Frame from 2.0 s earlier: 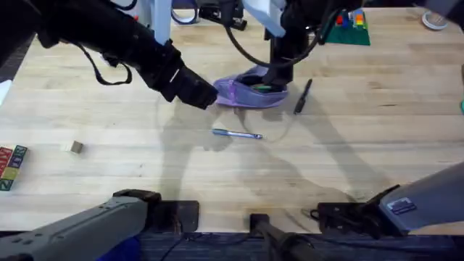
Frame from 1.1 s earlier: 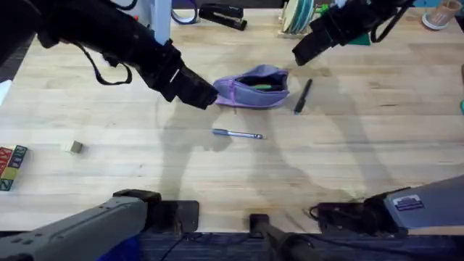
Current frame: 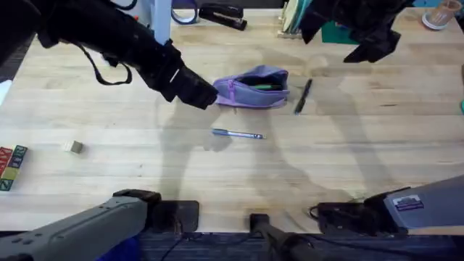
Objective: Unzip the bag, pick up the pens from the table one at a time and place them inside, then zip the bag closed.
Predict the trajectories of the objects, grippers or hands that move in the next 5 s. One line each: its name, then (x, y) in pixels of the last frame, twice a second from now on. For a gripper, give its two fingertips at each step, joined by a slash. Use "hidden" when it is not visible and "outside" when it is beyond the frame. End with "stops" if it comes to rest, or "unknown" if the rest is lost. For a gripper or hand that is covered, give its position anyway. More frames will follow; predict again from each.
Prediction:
black pen: (303, 96) (303, 96) (303, 96) (303, 96) (303, 96) (303, 96) (302, 97) (300, 99) (313, 77) (299, 73) (278, 76)
robot's right gripper: (310, 40)/(345, 57) (312, 37)/(344, 60) (304, 54)/(335, 72) (298, 56)/(328, 70) (294, 71)/(321, 84) (294, 78)/(316, 88) (303, 83)/(305, 84) (306, 87)/(306, 87) (316, 59)/(316, 59) (323, 36)/(323, 36) (280, 53)/(280, 53)

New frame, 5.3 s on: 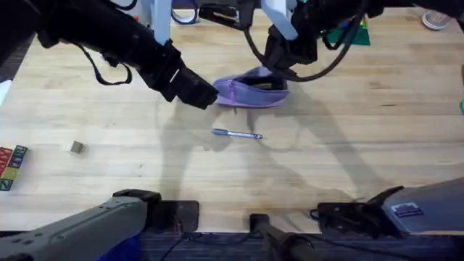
black pen: (265, 78) hidden hidden hidden hidden hidden hidden hidden (254, 88) stops
robot's left gripper: (189, 70)/(213, 94) (189, 70)/(213, 94) (189, 70)/(213, 94) (189, 70)/(213, 94) (189, 70)/(213, 94) (189, 70)/(213, 94) (189, 70)/(213, 94) (188, 70)/(213, 94) (184, 66)/(209, 91) (182, 64)/(207, 90) (196, 72)/(215, 104)
robot's right gripper: (263, 60)/(263, 60) (255, 72)/(255, 72) (252, 85)/(252, 84) (249, 88)/(249, 88) (245, 88)/(245, 88) (246, 103)/(242, 75) (244, 103)/(243, 74) (238, 81)/(248, 49) (250, 75)/(269, 46) (255, 73)/(275, 43) (268, 64)/(295, 43)

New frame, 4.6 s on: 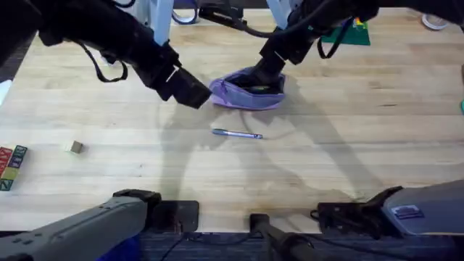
robot's left gripper: (182, 65)/(206, 93) (200, 73)/(218, 106) (226, 86)/(238, 126) (231, 104)/(239, 142) (234, 114)/(240, 148) (233, 120)/(238, 154) (233, 127)/(237, 157) (235, 128)/(238, 157) (235, 129)/(237, 144) (236, 138)/(236, 138) (232, 143)/(232, 143)
robot's right gripper: (256, 72)/(276, 42) (274, 63)/(302, 44) (295, 51)/(326, 37) stops

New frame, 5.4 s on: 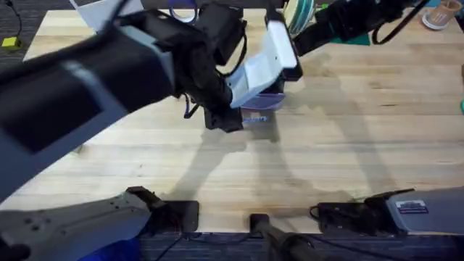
blue and silver pen: (242, 121) (256, 83) (267, 67) (269, 67) (260, 86) (253, 88) stops
robot's left gripper: (238, 121)/(238, 121) (252, 84)/(252, 84) (260, 68)/(260, 68) (264, 68)/(264, 68) (260, 87)/(260, 87) (248, 88)/(248, 88) (243, 74)/(248, 101) (242, 72)/(247, 103) (228, 51)/(238, 86) (204, 52)/(217, 87) (192, 58)/(203, 94)
robot's right gripper: (298, 50)/(330, 36) (309, 47)/(341, 36) (309, 49)/(341, 38) (314, 53)/(347, 42) (316, 52)/(348, 43) (316, 52)/(348, 43) (316, 52)/(348, 43) (316, 52)/(348, 43) (316, 53)/(348, 43) (302, 61)/(333, 50) (282, 48)/(316, 35)

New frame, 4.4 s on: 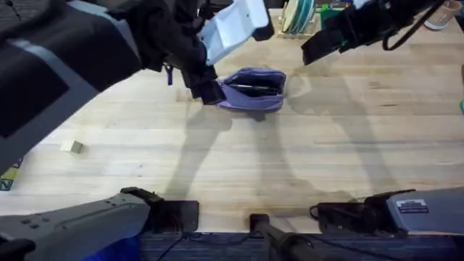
robot's left gripper: (209, 52)/(221, 87) (194, 56)/(206, 92) (177, 52)/(190, 88) (173, 50)/(185, 88) (173, 51)/(185, 89) (178, 63)/(186, 96) (185, 72)/(190, 102) stops
robot's right gripper: (307, 59)/(338, 49) (288, 56)/(320, 42) (251, 47)/(288, 36) (224, 45)/(265, 47) (218, 41)/(260, 55) (202, 58)/(249, 66) (201, 77)/(244, 85) (200, 81)/(243, 92) (193, 90)/(231, 102) (197, 91)/(230, 103) (203, 84)/(232, 95)

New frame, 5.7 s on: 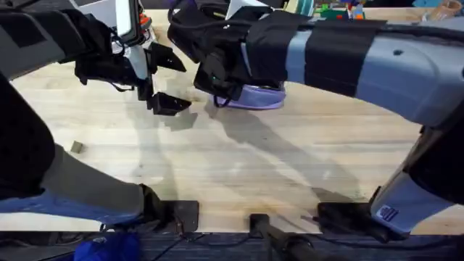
robot's left gripper: (186, 71)/(191, 100) (186, 71)/(191, 100) (186, 71)/(191, 100) (186, 71)/(191, 100) (186, 71)/(191, 100) (178, 68)/(185, 97) (154, 66)/(166, 92) stops
robot's right gripper: (217, 89)/(217, 89) (217, 89)/(217, 89) (211, 66)/(211, 66) (201, 35)/(201, 35) (201, 35)/(201, 35) (198, 36)/(204, 34) (190, 48)/(223, 19) (200, 80)/(219, 44) (192, 91)/(210, 59) (201, 85)/(222, 60) (199, 91)/(218, 67)

